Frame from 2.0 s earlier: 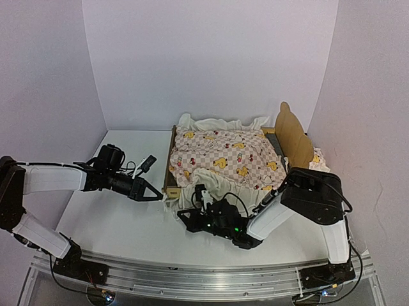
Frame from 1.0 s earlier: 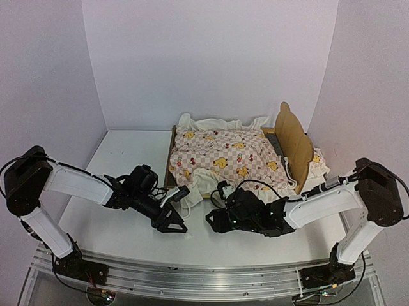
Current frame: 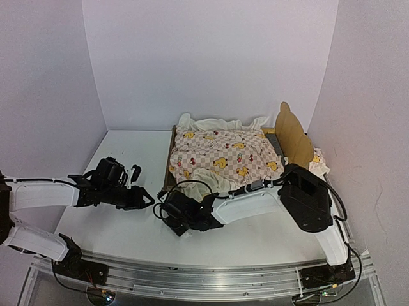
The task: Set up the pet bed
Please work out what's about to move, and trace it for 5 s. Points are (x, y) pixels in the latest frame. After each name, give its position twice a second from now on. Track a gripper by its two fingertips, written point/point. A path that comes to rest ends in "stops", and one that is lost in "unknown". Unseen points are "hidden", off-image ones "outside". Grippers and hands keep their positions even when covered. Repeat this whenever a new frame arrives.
robot's left gripper: (144, 203)/(153, 202) (145, 201)/(154, 199) (153, 208)/(157, 207) (167, 205)/(170, 208) (167, 207)/(172, 206) (169, 204)/(172, 202) (170, 202)/(174, 199) (174, 196)/(176, 194) (175, 198)/(175, 198) (176, 197)/(176, 197) (175, 201)/(175, 201)
robot's right gripper: (171, 222)/(180, 214) (170, 213)/(177, 207) (178, 215)/(178, 215) (176, 206)/(176, 206) (176, 207)/(176, 207) (175, 204)/(175, 204) (176, 203)/(176, 203) (176, 203)/(176, 203) (177, 202)/(177, 202) (183, 206)/(190, 203) (191, 206)/(196, 204)

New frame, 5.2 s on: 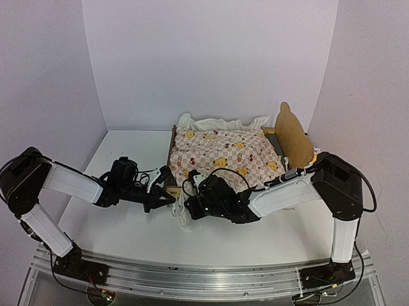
robot's left gripper: (174, 200)/(174, 200) (174, 199)/(174, 199) (173, 199)/(173, 199) (173, 198)/(173, 198) (174, 198)/(174, 198) (182, 206)/(182, 206) (188, 207)/(188, 207) stops
robot's right gripper: (185, 204)/(190, 203) (182, 202)/(186, 202) (183, 211)/(187, 210) (182, 206)/(185, 206) (185, 207)/(185, 207) (183, 209)/(183, 209) (182, 210)/(184, 209) (184, 219)/(191, 216) (199, 214)/(204, 212) (193, 215)/(197, 213) (188, 212)/(192, 210)

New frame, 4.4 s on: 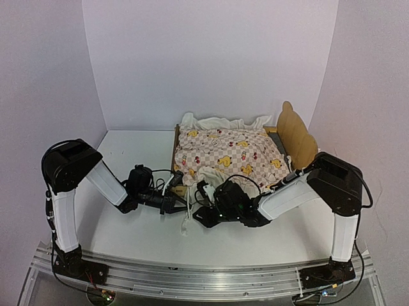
robot's left gripper: (191, 206)/(191, 206) (191, 206)/(191, 206) (191, 205)/(191, 205) (182, 195)/(187, 199) (177, 214)/(185, 221) (187, 212)/(188, 213) (179, 214)/(186, 218) (179, 215)/(179, 215) (153, 203)/(153, 203) (150, 206)/(150, 206) (152, 209)/(152, 209)
robot's right gripper: (194, 216)/(199, 214) (189, 212)/(193, 210) (191, 210)/(191, 210) (195, 210)/(195, 210) (193, 208)/(193, 208) (192, 207)/(192, 207) (189, 196)/(189, 196) (189, 197)/(189, 197) (190, 174)/(190, 174) (197, 157)/(197, 157) (198, 154)/(198, 154)

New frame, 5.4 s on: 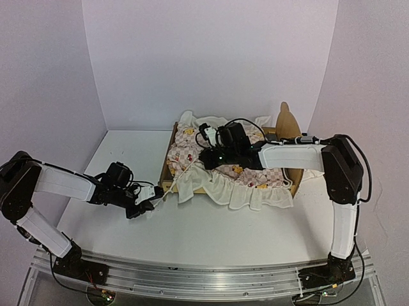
wooden pet bed frame: (235, 157) (235, 157) (235, 157) (235, 157) (235, 157) (235, 156) (233, 156) (222, 157) (212, 158) (192, 162) (173, 165)
pink checkered mattress with white ruffles and ties: (226, 161) (226, 161) (226, 161) (226, 161) (229, 160) (227, 160) (223, 160) (214, 162) (204, 164) (184, 168) (164, 174)
robot's left gripper: (152, 208)/(152, 208) (145, 204)/(146, 216) (149, 169)/(152, 185) (190, 172)/(191, 189) (192, 180)/(192, 183) (176, 173)/(176, 173) (177, 172)/(175, 183) (187, 149)/(186, 164) (181, 151)/(184, 165) (184, 152)/(185, 168) (222, 181)/(219, 196)
robot's right gripper: (201, 156)/(201, 156) (167, 204)/(172, 197) (227, 162)/(242, 157) (249, 137)/(265, 136) (261, 143)/(263, 143) (263, 137)/(264, 137) (258, 131)/(270, 131) (290, 135)/(307, 136) (295, 150)/(299, 150) (242, 157)/(253, 155) (257, 155)/(274, 152)

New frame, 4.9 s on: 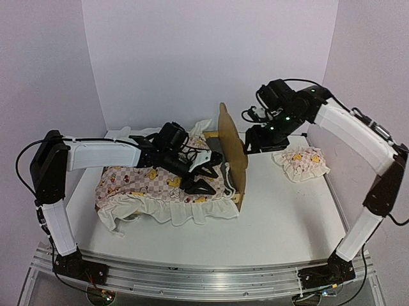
pink checkered mattress with white ruffles and ties: (164, 173) (164, 174) (162, 174) (155, 173) (151, 173) (151, 173) (151, 173) (150, 173) (149, 173) stops
robot's left gripper: (217, 178)/(215, 193) (224, 193)/(223, 198) (218, 189)/(218, 189) (181, 164)/(181, 164) (165, 165)/(164, 165) (163, 167)/(163, 167) (163, 168)/(163, 168) (164, 164)/(164, 164) (157, 163)/(157, 163) stops
robot's right gripper: (245, 152)/(261, 150) (268, 182)/(283, 178) (260, 180)/(271, 177) (223, 181)/(230, 173) (204, 176)/(208, 169) (200, 184)/(204, 176) (200, 181)/(201, 181) (205, 174)/(205, 174) (197, 183)/(201, 174) (198, 187)/(201, 176) (201, 182)/(201, 182)

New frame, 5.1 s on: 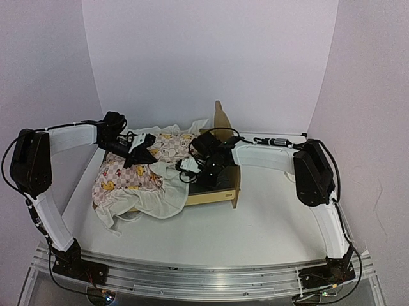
robot's left gripper: (156, 162)/(156, 162) (155, 160)/(155, 160) (163, 164)/(163, 164) (162, 173)/(162, 173) (159, 175)/(159, 175) (156, 176)/(156, 176) (156, 175)/(156, 175) (164, 176)/(164, 176) (171, 178)/(171, 178) (172, 177)/(172, 177) (174, 175)/(171, 182)
robot's right gripper: (200, 181)/(200, 181) (203, 162)/(203, 162) (199, 204)/(199, 204) (191, 191)/(197, 182) (189, 174)/(194, 168) (196, 182)/(200, 173) (200, 181)/(200, 181) (215, 184)/(215, 184) (207, 183)/(210, 176) (204, 190)/(207, 188) (205, 205)/(206, 204)

